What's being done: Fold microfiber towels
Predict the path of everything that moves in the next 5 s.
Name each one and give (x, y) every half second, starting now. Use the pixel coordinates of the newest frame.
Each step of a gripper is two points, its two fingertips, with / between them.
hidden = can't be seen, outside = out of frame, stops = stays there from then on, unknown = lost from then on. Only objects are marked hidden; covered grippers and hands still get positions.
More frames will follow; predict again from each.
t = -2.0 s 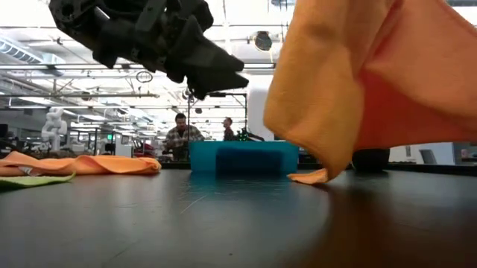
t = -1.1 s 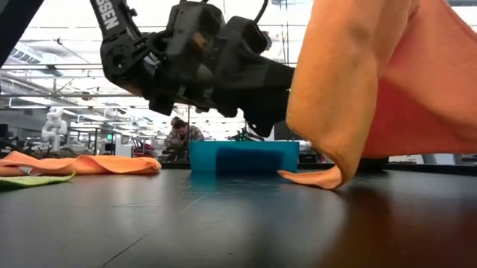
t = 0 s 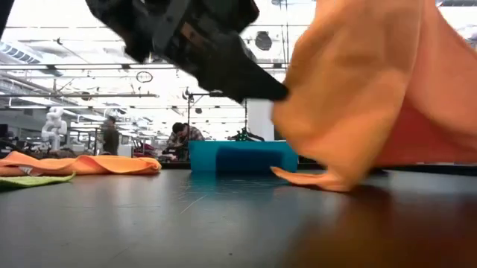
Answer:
orange microfiber towel: (376, 80) (287, 89) (195, 61) (243, 144) (244, 156) (246, 167) (238, 176) stops
left gripper: (288, 92)/(286, 96) (203, 2)/(206, 3) outside (168, 41)/(173, 43) (182, 88)/(186, 89) (195, 136)/(199, 135) (187, 121)/(191, 118) (193, 105)/(198, 100) (137, 99)/(157, 103) (75, 143)/(107, 143) (38, 178)/(72, 171)
right gripper: outside outside outside outside outside (320, 93)/(323, 98) (322, 73)/(321, 82) (335, 48)/(326, 61) (360, 63)/(342, 75) (391, 117)/(419, 122) (401, 168)/(476, 174)

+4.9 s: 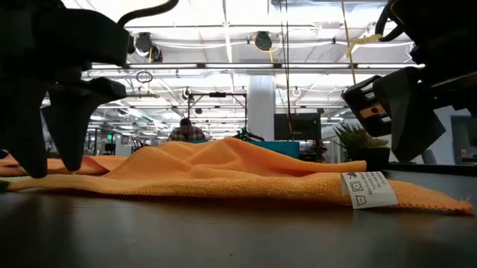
orange microfiber towel: (238, 176) (238, 177) (238, 178) (237, 178) (232, 176) (243, 111) (273, 89) (282, 78) (272, 68) (263, 75) (253, 82)
left gripper: (39, 178)/(74, 171) (33, 178)/(67, 170) (35, 187)/(66, 178) (37, 197)/(66, 185) (34, 196)/(47, 191) (55, 80)/(63, 78) outside outside outside outside outside
right gripper: (402, 162)/(476, 165) (397, 195)/(476, 208) (392, 192)/(442, 204) (388, 189)/(408, 199) (394, 162)/(403, 166) (418, 36)/(424, 39) outside outside outside outside outside

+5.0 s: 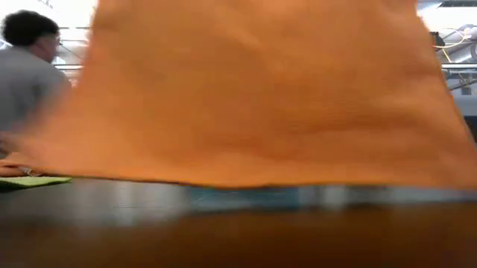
orange microfiber towel: (253, 82) (256, 126) (259, 151) (262, 147) (266, 145) (269, 145) (271, 152) (271, 159) (268, 166) (265, 173) (256, 173)
left gripper: outside outside (169, 96)/(173, 93) (172, 93)/(177, 90) (165, 94)/(169, 91) (144, 106)/(150, 102) (131, 125)/(137, 121) (132, 138)/(138, 134) (153, 143)/(158, 140) (173, 148)/(178, 146) (174, 159)/(179, 158)
right gripper: outside outside (326, 63)/(330, 69) (327, 57)/(331, 63) (348, 63)/(353, 68) (390, 86)/(394, 93) (407, 109)/(412, 115) (406, 128)/(411, 134) (381, 141)/(385, 146) (355, 154)/(360, 158) (344, 151)/(349, 155)

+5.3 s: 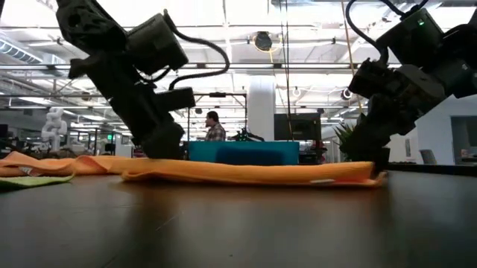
orange microfiber towel: (250, 173) (244, 172) (237, 173) (230, 173) (239, 177) (257, 183) (262, 188) stops
left gripper: (171, 167)/(177, 165) (221, 130)/(227, 125) (229, 118)/(234, 110) (236, 107)/(241, 95) (246, 137)/(253, 125) (258, 195)/(268, 185) (198, 113)/(231, 124) (125, 140)/(189, 141) (183, 186)/(210, 168) (184, 176)/(200, 165) (184, 165)/(189, 162)
right gripper: (340, 147)/(344, 152) (338, 146)/(342, 150) (336, 144)/(341, 148) (335, 143)/(339, 147) (333, 141)/(337, 145) (332, 140)/(336, 143) (338, 129)/(343, 133) (355, 111)/(372, 122) (344, 98)/(359, 109) (312, 123)/(323, 130) (279, 147)/(287, 151)

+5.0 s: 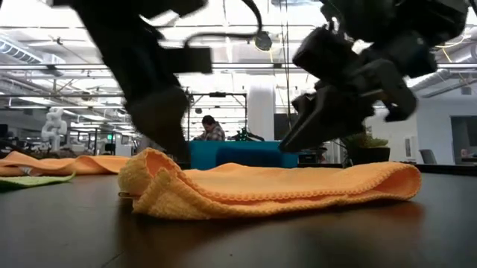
orange microfiber towel: (262, 188) (261, 186) (260, 183) (257, 182) (254, 181) (251, 180) (250, 180) (231, 180) (214, 180) (206, 180) (202, 180)
left gripper: (184, 165)/(189, 162) (181, 164)/(187, 161) (179, 163)/(184, 160) (178, 157)/(184, 153) (179, 148)/(186, 142) (179, 139)/(189, 131) (167, 157)/(174, 152) (143, 178)/(150, 175) (122, 186)/(129, 183) (111, 189)/(120, 184) (104, 185)/(112, 180)
right gripper: (279, 147)/(287, 151) (260, 158)/(267, 160) (241, 168)/(247, 170) (242, 171)/(248, 174) (257, 171)/(263, 175) (271, 170)/(277, 176) (272, 166)/(278, 172) (273, 167)/(279, 172) (279, 168)/(287, 174) (286, 168)/(299, 175) (286, 171)/(300, 180)

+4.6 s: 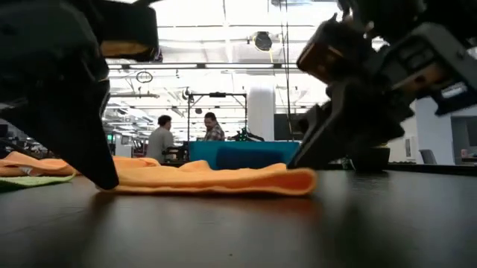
orange microfiber towel: (205, 180) (201, 180) (197, 180) (196, 180) (196, 180) (195, 180) (196, 180) (202, 179) (231, 179) (252, 179) (271, 178)
left gripper: (109, 189)/(118, 185) (102, 184)/(111, 179) (96, 179)/(104, 174) (98, 178)/(106, 173) (103, 178)/(111, 174) (105, 177)/(112, 172) (97, 166)/(104, 163) (95, 158)/(102, 155) (124, 162)/(130, 159) (179, 176)/(184, 173) (204, 159)/(211, 154)
right gripper: (287, 167)/(302, 176) (286, 172)/(300, 181) (285, 177)/(298, 187) (285, 178)/(298, 188) (285, 178)/(298, 188) (285, 178)/(298, 188) (285, 177)/(298, 189) (292, 177)/(305, 188) (320, 178)/(336, 185) (335, 179)/(349, 185) (342, 171)/(356, 173)

